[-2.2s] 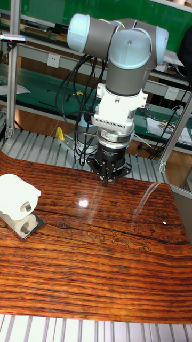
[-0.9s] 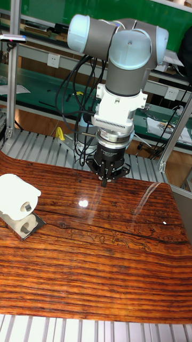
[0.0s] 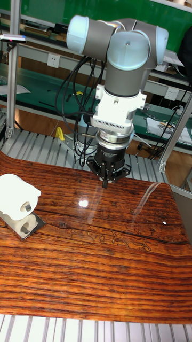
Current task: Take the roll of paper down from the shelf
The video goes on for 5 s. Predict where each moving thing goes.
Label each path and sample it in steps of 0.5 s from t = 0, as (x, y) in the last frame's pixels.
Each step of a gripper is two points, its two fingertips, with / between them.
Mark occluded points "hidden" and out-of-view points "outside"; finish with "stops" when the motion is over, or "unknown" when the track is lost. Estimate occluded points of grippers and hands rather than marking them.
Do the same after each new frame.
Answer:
black two-finger gripper: (103, 188)/(106, 188) (102, 188)/(104, 188) (100, 188)/(103, 189) (97, 190)/(100, 190) (94, 192)/(96, 192) (90, 194)/(93, 194) (87, 194)/(95, 195) (86, 194)/(96, 195) (85, 194)/(96, 195) (83, 192)/(95, 193) (81, 191)/(94, 191)

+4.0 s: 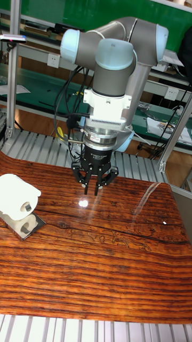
black two-finger gripper: (85, 194)/(96, 195) (83, 192)/(95, 193) (81, 191)/(94, 191) (79, 190)/(91, 190) (79, 189)/(89, 190) (80, 190)/(89, 190) (81, 190)/(88, 191) (78, 190)/(84, 191) (76, 190)/(79, 191) (68, 189)/(73, 189) (52, 188)/(65, 186)

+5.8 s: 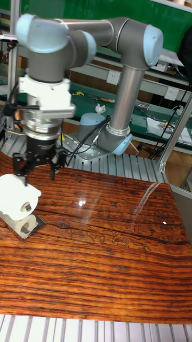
black two-finger gripper: (26, 186)/(52, 180) (13, 186)/(41, 176) (10, 189)/(39, 177) (10, 191)/(38, 178) (10, 193)/(36, 180) (9, 193)/(33, 182) (7, 194)/(31, 184) (5, 194)/(29, 185) (3, 193)/(26, 184) (0, 192)/(24, 184) (0, 193)/(24, 184)

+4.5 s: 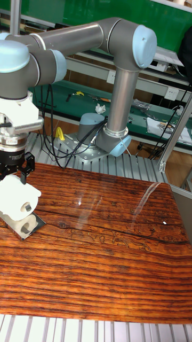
white toilet paper roll: (17, 197) (17, 197) (17, 197) (17, 197) (17, 199) (16, 201) (18, 203) (20, 206) (21, 207) (26, 211) (31, 215)
shiny metal paper holder: (17, 214) (17, 214) (17, 214) (17, 214) (17, 214) (17, 215) (17, 216) (18, 217) (18, 218) (19, 217) (21, 216)
black two-finger gripper: (0, 192)/(24, 184) (0, 193)/(24, 184) (0, 194)/(25, 183) (0, 195)/(25, 184) (1, 199)/(25, 188) (3, 201)/(23, 191) (6, 203)/(24, 193) (10, 204)/(28, 194) (11, 206)/(29, 196) (16, 209)/(35, 199) (22, 212)/(41, 202)

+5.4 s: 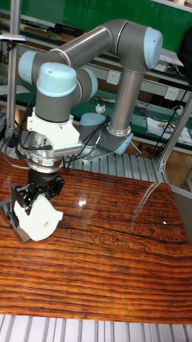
white toilet paper roll: (37, 218) (46, 221) (55, 225) (64, 227) (69, 226) (75, 225) (77, 223) (78, 221) (80, 221) (83, 223) (82, 223)
black two-finger gripper: (28, 215)/(48, 205) (37, 218)/(57, 208) (46, 221)/(67, 211) (54, 222)/(75, 213) (60, 219)/(81, 215) (66, 216)/(88, 217) (68, 214)/(90, 216) (70, 212)/(91, 214) (71, 213)/(93, 215) (70, 217)/(98, 218) (69, 217)/(95, 218)

